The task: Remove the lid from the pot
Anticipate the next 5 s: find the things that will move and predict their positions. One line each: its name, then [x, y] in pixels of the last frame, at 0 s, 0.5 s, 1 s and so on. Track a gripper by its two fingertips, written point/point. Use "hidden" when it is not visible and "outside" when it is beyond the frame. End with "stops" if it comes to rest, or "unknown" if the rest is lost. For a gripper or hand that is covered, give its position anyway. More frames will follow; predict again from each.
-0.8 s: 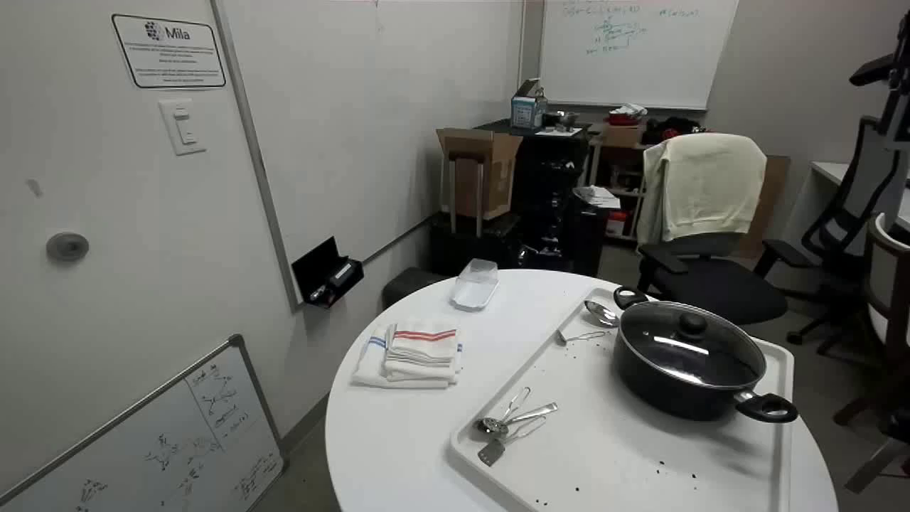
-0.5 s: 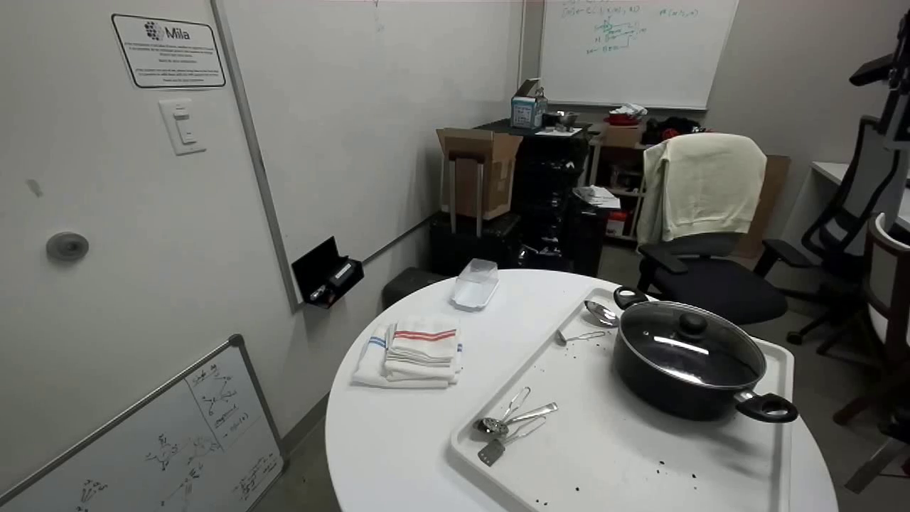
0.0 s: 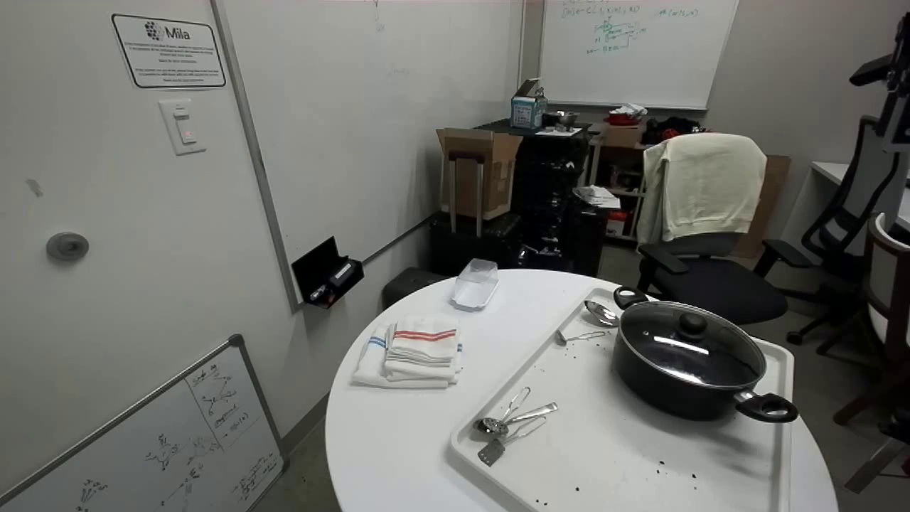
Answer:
gripper: [885, 137]/[891, 151] [841, 176]/[834, 193] [799, 220]/[777, 237] [769, 253]/[745, 269] [747, 275]/[723, 290] [722, 287]/[696, 301] [710, 301]/[684, 316] [704, 311]/[679, 326] [704, 315]/[679, 330] [701, 317]/[680, 331] [696, 321]/[683, 329]

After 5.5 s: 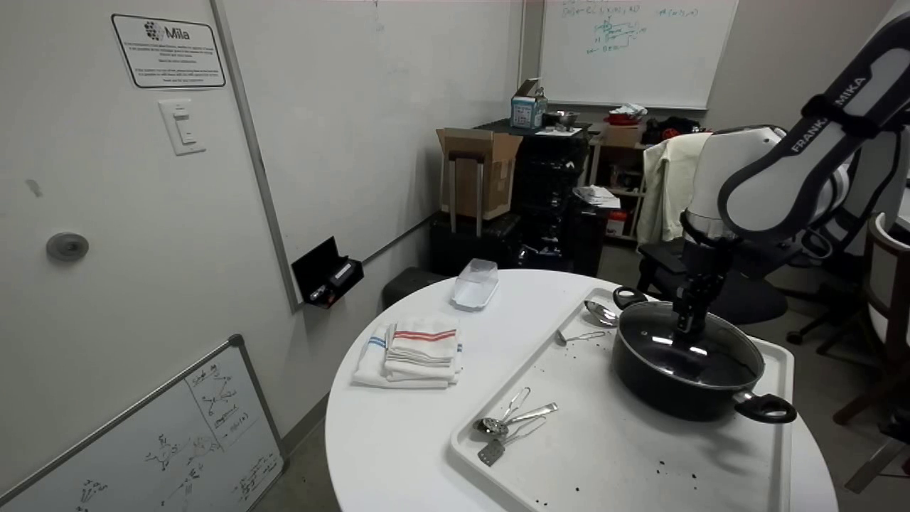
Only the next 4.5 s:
glass pot lid with black knob: [691, 343] [689, 335] [687, 331] [685, 347] [681, 389] [673, 432] [662, 458] [650, 468] [644, 472] [643, 474]
gripper: [697, 321]/[683, 329] [695, 313]/[682, 322] [693, 298]/[682, 308] [686, 314]/[680, 328] [675, 350]/[675, 371] [665, 390]/[669, 416] [654, 423]/[656, 450] [646, 436]/[645, 462] [642, 439]/[641, 465] [647, 429]/[646, 474]

